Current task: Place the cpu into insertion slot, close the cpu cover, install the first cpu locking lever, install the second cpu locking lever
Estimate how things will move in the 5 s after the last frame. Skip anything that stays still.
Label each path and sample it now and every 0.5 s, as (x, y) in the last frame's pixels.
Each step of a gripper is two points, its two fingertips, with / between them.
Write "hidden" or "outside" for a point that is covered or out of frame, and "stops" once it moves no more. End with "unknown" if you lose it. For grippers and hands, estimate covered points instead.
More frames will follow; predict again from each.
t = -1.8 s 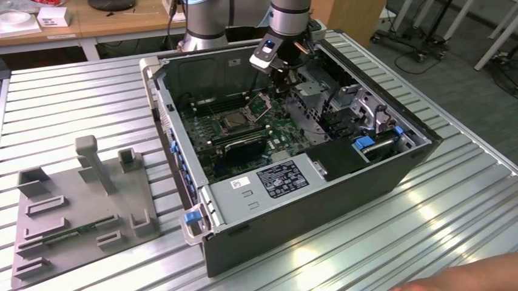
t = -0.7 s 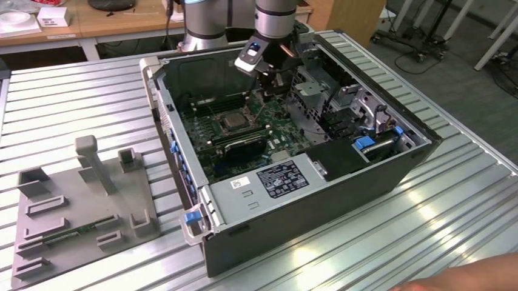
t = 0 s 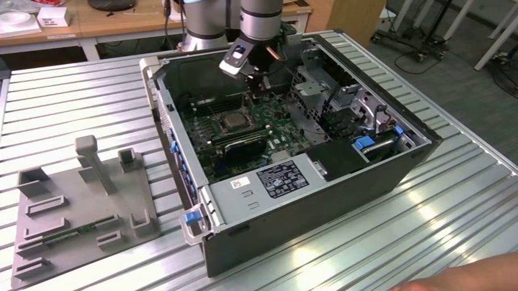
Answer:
metal CPU cover: (247, 105) (239, 114) (235, 119) stops
gripper: (256, 105)/(256, 105) (249, 107)/(249, 107) (249, 107)/(249, 107) (247, 108)/(247, 108) stops

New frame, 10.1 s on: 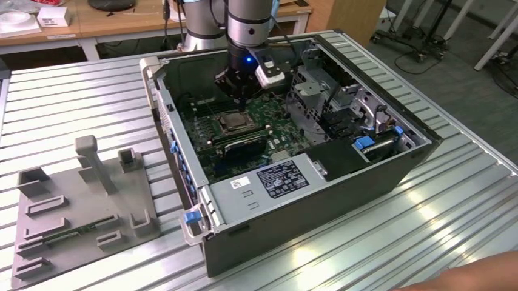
CPU locking lever: (248, 118) (248, 118) (248, 118) (248, 118) (248, 118) (247, 118) (245, 120) (242, 121) (241, 122) stops
gripper: (242, 111)/(242, 111) (242, 111)/(242, 111) (242, 112)/(242, 112) (241, 112)/(241, 112) (241, 113)/(240, 113) (240, 114)/(240, 114) (236, 115)/(236, 115) (231, 117)/(231, 117) (228, 118)/(228, 119) stops

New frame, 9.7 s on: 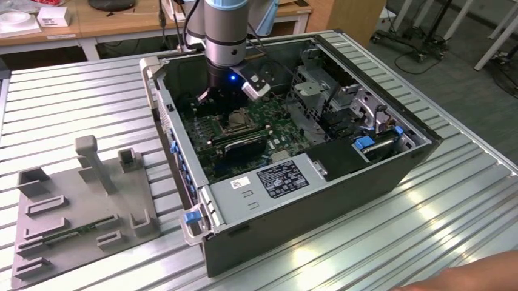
gripper: (225, 125)/(225, 125) (225, 125)/(225, 125) (225, 125)/(225, 125) (225, 123)/(225, 123) (225, 121)/(225, 121) (225, 118)/(225, 118) (225, 114)/(225, 114) (225, 113)/(225, 113) (227, 112)/(227, 113) (231, 111)/(231, 111) (234, 111)/(234, 111)

